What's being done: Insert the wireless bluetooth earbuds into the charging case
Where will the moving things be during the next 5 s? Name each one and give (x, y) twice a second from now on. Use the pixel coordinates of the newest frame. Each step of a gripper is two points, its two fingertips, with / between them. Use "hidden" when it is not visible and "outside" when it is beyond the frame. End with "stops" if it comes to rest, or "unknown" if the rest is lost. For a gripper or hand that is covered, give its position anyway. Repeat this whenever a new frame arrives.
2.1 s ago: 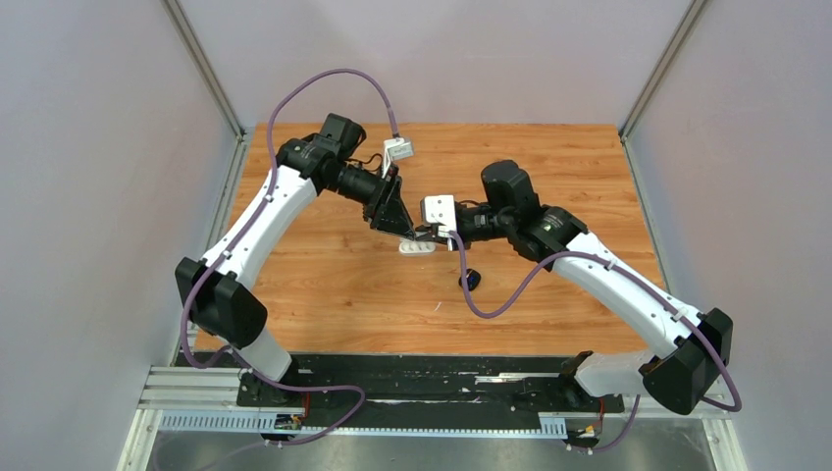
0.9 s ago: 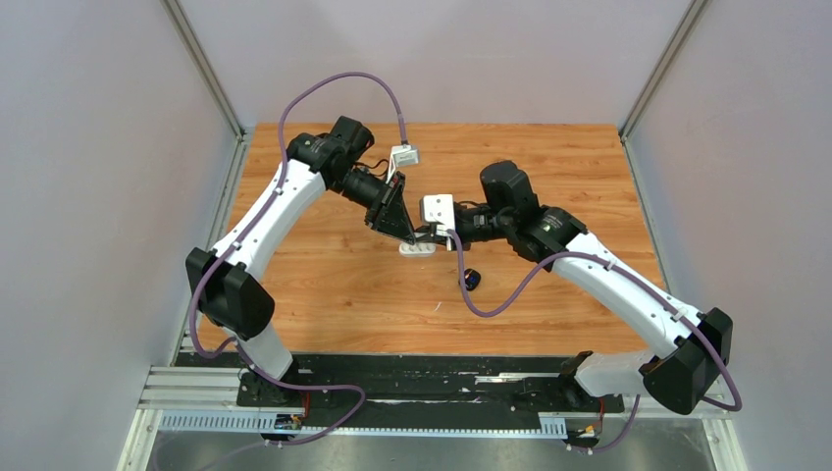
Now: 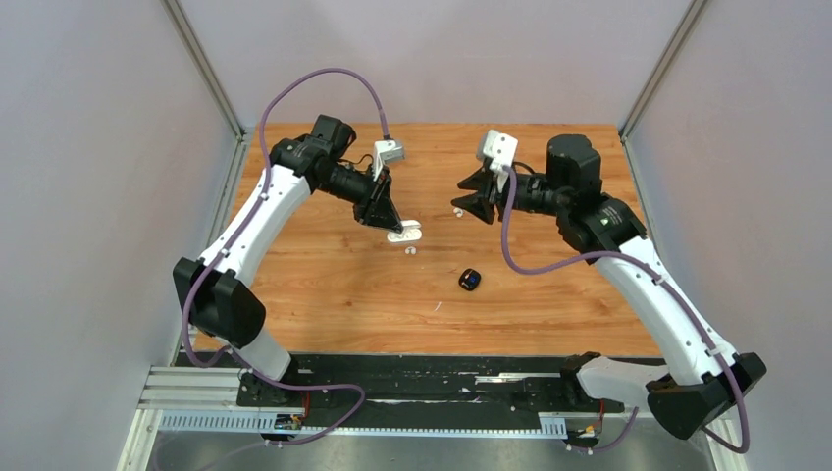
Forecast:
white charging case: (404, 232) (380, 246) (361, 251) (354, 246) stops
robot's left gripper: (401, 225)/(402, 229) (380, 241)/(382, 246) (346, 241)/(349, 245) stops
robot's right gripper: (453, 201)/(459, 185) (444, 225)/(450, 217) (410, 231)/(414, 221) (414, 239)/(418, 228) (411, 251)/(414, 240) (411, 253)/(415, 243) (411, 256)/(413, 248) (413, 260)/(417, 249) (412, 252)/(416, 243) (412, 254)/(415, 249) (410, 253)/(411, 252)

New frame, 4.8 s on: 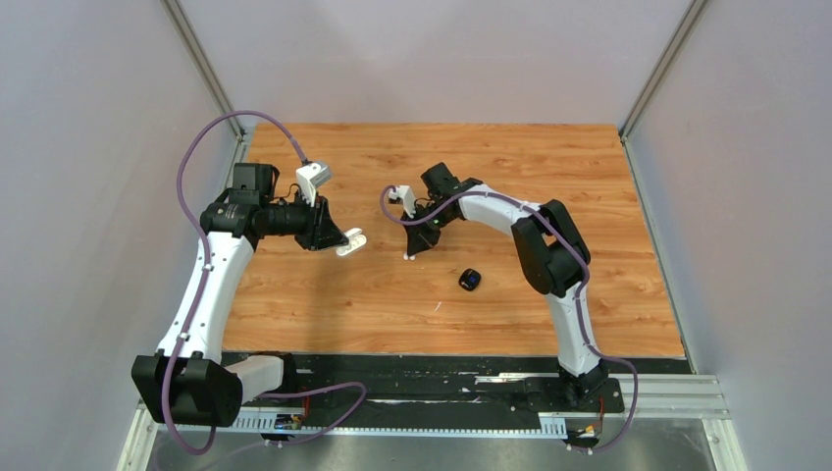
white charging case: (351, 242) (351, 242) (363, 237) (371, 233) (373, 236) stops
first white earbud: (408, 256) (413, 260) (401, 219) (374, 232) (367, 241) (367, 243) (369, 245) (368, 246) (367, 247) (367, 247) hidden
robot's left gripper: (344, 237)/(347, 240) (344, 237)/(348, 240) (358, 231)/(361, 233) (366, 226)/(369, 228) (371, 230)/(373, 232) stops
robot's right gripper: (410, 253)/(411, 252) (413, 255)/(414, 253) (404, 217)/(404, 215) (373, 235)/(373, 233) (369, 242)/(368, 240) (369, 242)/(368, 240) (372, 245)/(372, 242) (371, 249)/(371, 246) stops

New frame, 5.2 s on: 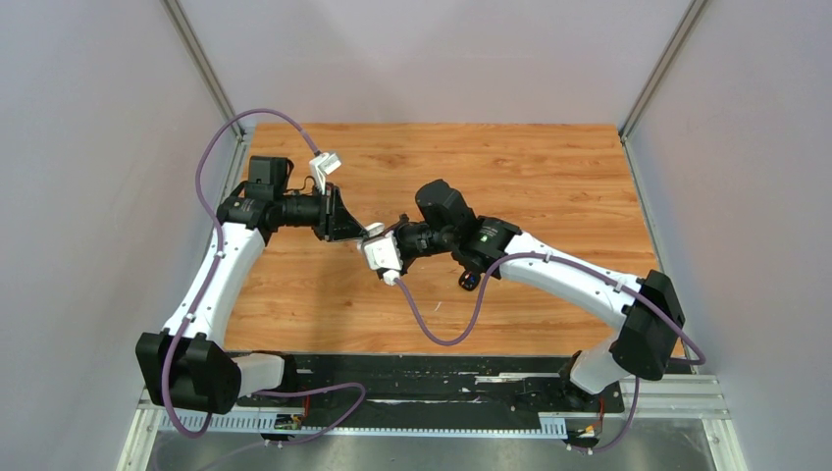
white charging case: (372, 238) (373, 237) (373, 237) (373, 238) (373, 239) (373, 239) (373, 239) (372, 239) (369, 246) (368, 250) (371, 255)
robot's right gripper: (366, 245)/(366, 242) (368, 243)/(367, 241) (372, 244)/(371, 241) (371, 245)/(370, 242) (369, 248)/(367, 243) (369, 246)/(366, 235) (368, 242)/(366, 223) (371, 247)/(369, 218) (388, 226)/(388, 206) (376, 251)/(373, 233) (371, 243)/(371, 240)

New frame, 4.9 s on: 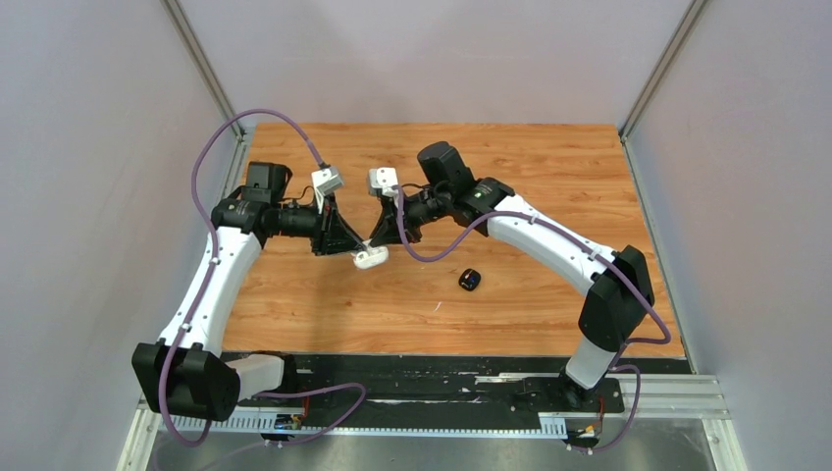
robot's left gripper: (364, 244)/(365, 247) (358, 217)/(366, 225) (366, 238)/(368, 242) (368, 245)/(369, 248) (369, 244)/(369, 246) (367, 240)/(368, 242) (363, 235)/(365, 238) (360, 237)/(362, 240) stops
robot's right gripper: (371, 243)/(371, 241) (375, 246)/(375, 243) (372, 243)/(372, 240) (372, 242)/(371, 239) (372, 242)/(372, 236) (401, 225)/(402, 207) (458, 201)/(465, 195) (459, 211)/(466, 207) (460, 213)/(467, 209) (457, 212)/(463, 209) (456, 212)/(458, 211)

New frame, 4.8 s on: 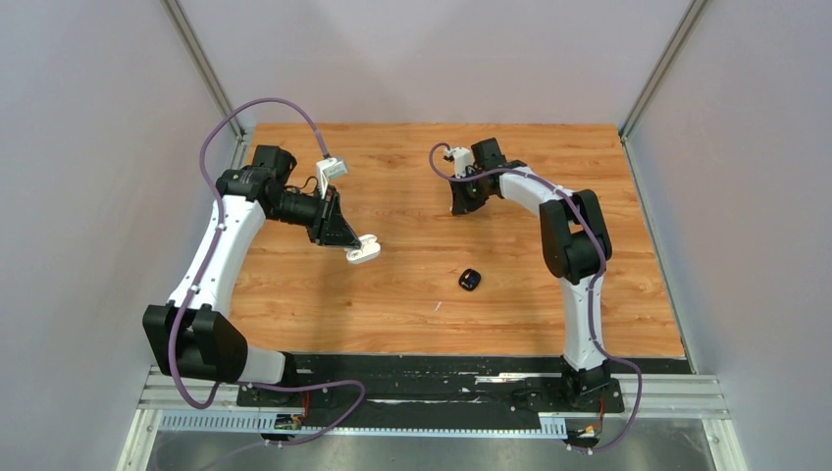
white charging case: (363, 248) (363, 247) (378, 249) (383, 242) (383, 239) hidden hidden hidden hidden hidden hidden
first white earbud: (358, 255) (358, 254) (371, 255) (375, 247) (376, 246) hidden hidden hidden hidden hidden hidden
second white earbud: (452, 210) (447, 206) (411, 224) (394, 238) hidden hidden hidden hidden hidden hidden hidden
robot's left gripper: (359, 242)/(361, 245) (360, 240)/(361, 243) (377, 241)/(378, 245) (380, 233)/(382, 238) (383, 233)/(385, 238) (383, 232)/(385, 236) (384, 231)/(386, 236) (386, 228)/(388, 233) stops
robot's right gripper: (456, 212)/(458, 211) (449, 210)/(451, 208) (412, 221)/(411, 217) (405, 247)/(404, 243) (396, 248)/(395, 244) (393, 243)/(392, 239) (396, 242)/(395, 238) (399, 239)/(398, 236) stops

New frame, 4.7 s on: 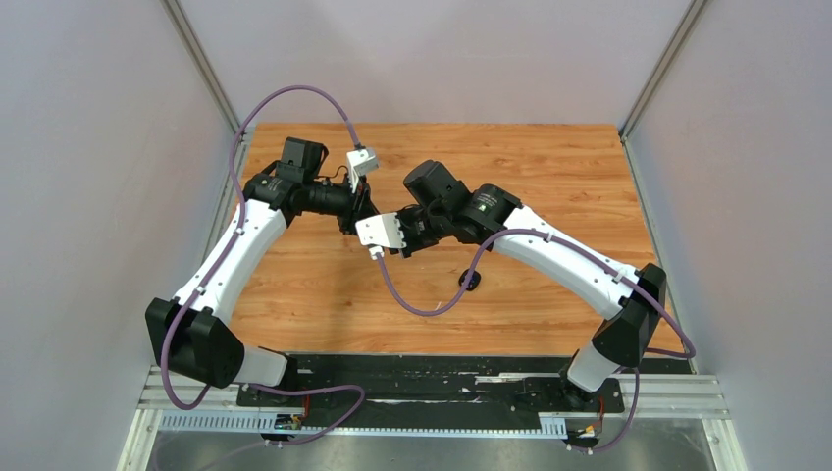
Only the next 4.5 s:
white charging case: hidden hidden hidden (391, 235) (396, 247) (404, 269) (406, 269) (407, 269) (410, 272) (412, 276)
first white earbud: hidden hidden hidden hidden (390, 252) (398, 273) (401, 273) (402, 274) hidden hidden
second white earbud: hidden hidden hidden hidden (404, 248) (410, 270) (413, 270) (414, 270) hidden hidden
robot's left gripper: (388, 227)/(390, 231) (389, 227)/(390, 231) (390, 226)/(391, 230) (391, 226)/(392, 230) (393, 238)/(394, 241) (403, 268)/(404, 270) (404, 261)/(406, 263) (407, 260)/(411, 264) (412, 268)/(416, 275) (418, 272)/(423, 285)
robot's right gripper: (402, 237)/(400, 230) (403, 237)/(401, 231) (404, 240)/(401, 229) (418, 243)/(411, 220) (437, 239)/(442, 214) (452, 240)/(460, 221) (459, 243)/(468, 225) stops

